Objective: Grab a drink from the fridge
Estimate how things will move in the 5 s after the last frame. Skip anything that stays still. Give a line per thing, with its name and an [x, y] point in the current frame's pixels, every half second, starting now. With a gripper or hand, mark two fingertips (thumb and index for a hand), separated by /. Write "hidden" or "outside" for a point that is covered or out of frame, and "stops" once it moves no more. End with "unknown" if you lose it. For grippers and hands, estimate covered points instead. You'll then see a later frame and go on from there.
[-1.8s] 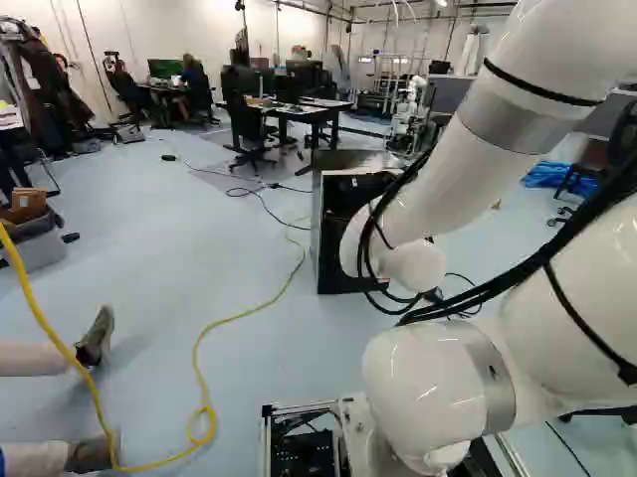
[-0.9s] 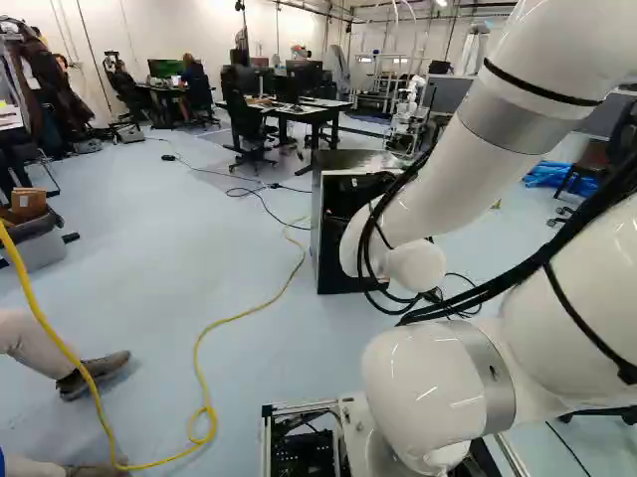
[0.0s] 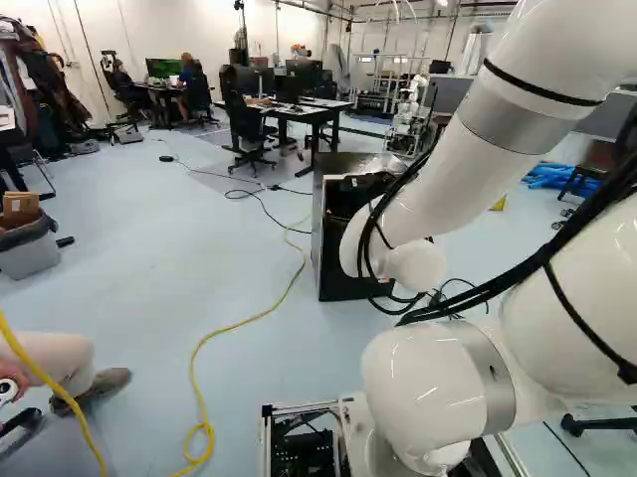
black mini fridge door: [363, 237] [362, 242] [362, 246] [371, 252] [379, 257] stops
human hand: [14, 399]/[24, 389] [2, 420]/[9, 418] outside outside outside outside outside outside outside outside outside
robot's right gripper: [329, 214]/[373, 213] [329, 214]/[373, 213] [329, 214]/[373, 213] [329, 214]/[373, 213] [329, 214]/[373, 213] [328, 214]/[371, 212] [324, 206]/[366, 208] [323, 203]/[365, 207] [323, 201]/[365, 206] [327, 199]/[368, 206] [332, 199]/[372, 207]

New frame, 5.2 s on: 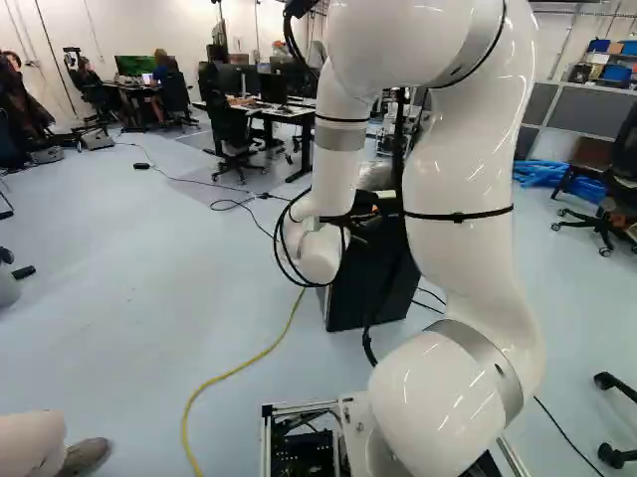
robot's right gripper: [334, 199]/[373, 208] [329, 201]/[367, 210] [328, 200]/[366, 209] [329, 200]/[366, 210] [329, 203]/[365, 214] [331, 206]/[367, 218] [334, 207]/[369, 219] [337, 206]/[371, 220] [339, 206]/[373, 220] [342, 206]/[375, 221] [345, 207]/[379, 224]

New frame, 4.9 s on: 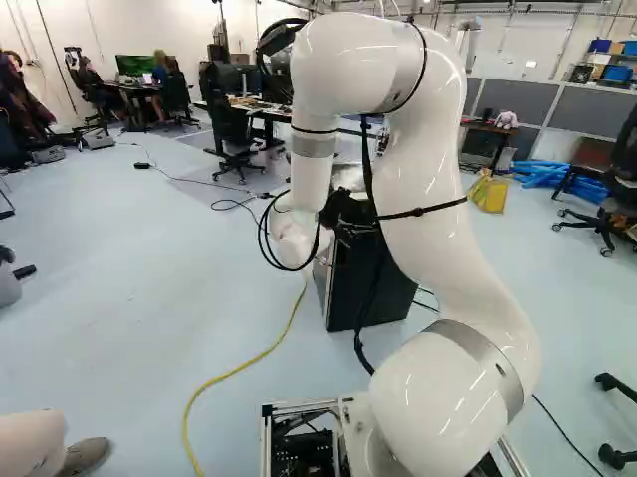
black mini fridge door: [380, 258] [383, 266] [385, 270] [386, 271] [387, 272] [389, 276] [392, 280] [396, 284] [402, 289] [409, 293] [420, 296]
robot's right gripper: [345, 207]/[378, 223] [349, 209]/[382, 226] [353, 211]/[385, 229] [358, 215]/[391, 234] [364, 221]/[398, 241] [370, 228]/[407, 249] [377, 236]/[416, 257] [385, 244]/[427, 265] [400, 247]/[443, 271] [416, 251]/[459, 279] [434, 257]/[476, 290]

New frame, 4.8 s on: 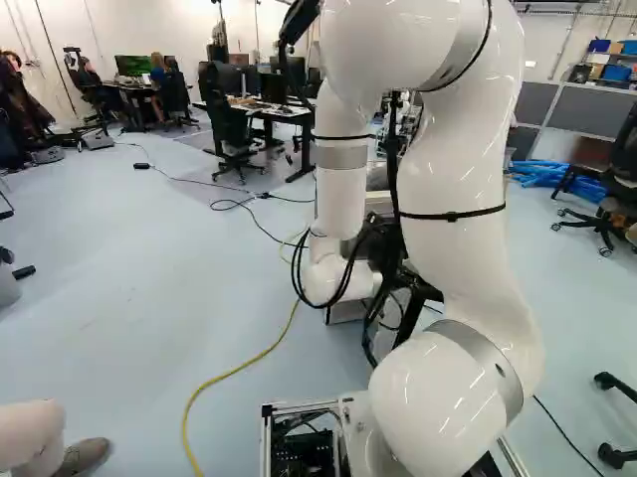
black mini fridge door: [416, 295] [427, 298] [439, 300] [451, 300] [462, 298] [473, 295] stops
robot's right gripper: [427, 254]/[469, 285] [447, 260]/[486, 296] [470, 264]/[501, 306] [492, 267]/[513, 312] [511, 266]/[523, 311] [530, 266]/[532, 309] [544, 265]/[541, 307] [534, 262]/[544, 306] [507, 246]/[540, 286] [469, 235]/[515, 268] [433, 229]/[482, 252]

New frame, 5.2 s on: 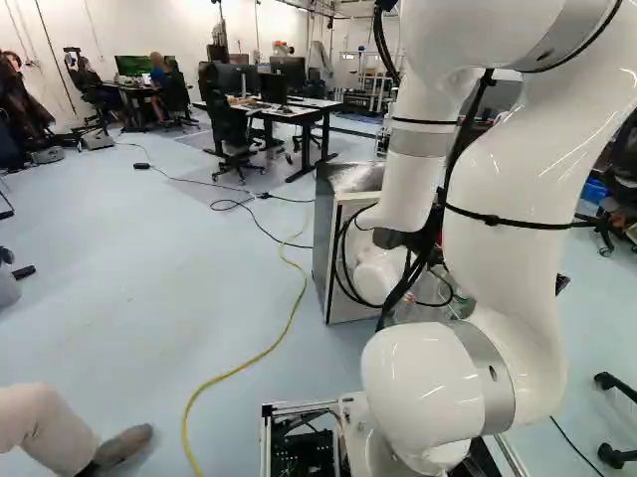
human hand: outside outside [3, 475]/[24, 474] [5, 475]/[36, 474] [17, 474]/[56, 468] [14, 475]/[59, 470] [13, 475]/[61, 471] outside outside outside outside
robot's right gripper: [428, 228]/[476, 249] [424, 238]/[471, 258] [421, 248]/[467, 266] [427, 252]/[474, 272] [431, 255]/[476, 277] [435, 258]/[476, 284] [442, 260]/[478, 289] [443, 257]/[478, 287] [444, 255]/[476, 288] [452, 254]/[482, 288] [459, 254]/[488, 288]

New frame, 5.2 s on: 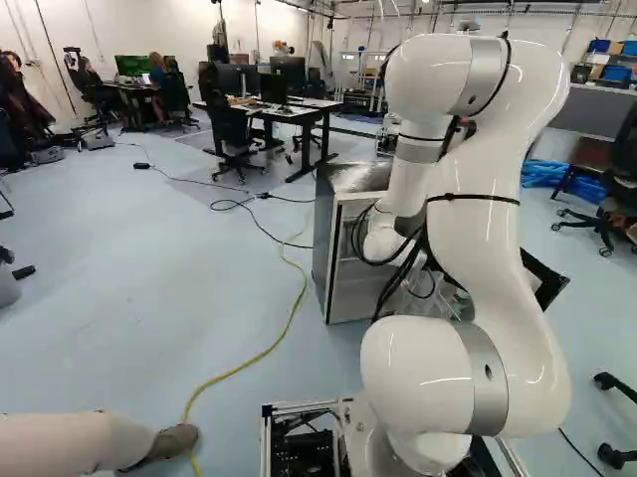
robot's right gripper: [461, 254]/[490, 288] [465, 254]/[496, 289] [464, 253]/[497, 286] [466, 254]/[496, 283] [471, 257]/[494, 280] [472, 258]/[493, 279] [473, 259]/[492, 277] [474, 260]/[492, 277] [475, 260]/[493, 277] [483, 261]/[500, 279] [487, 264]/[498, 276]

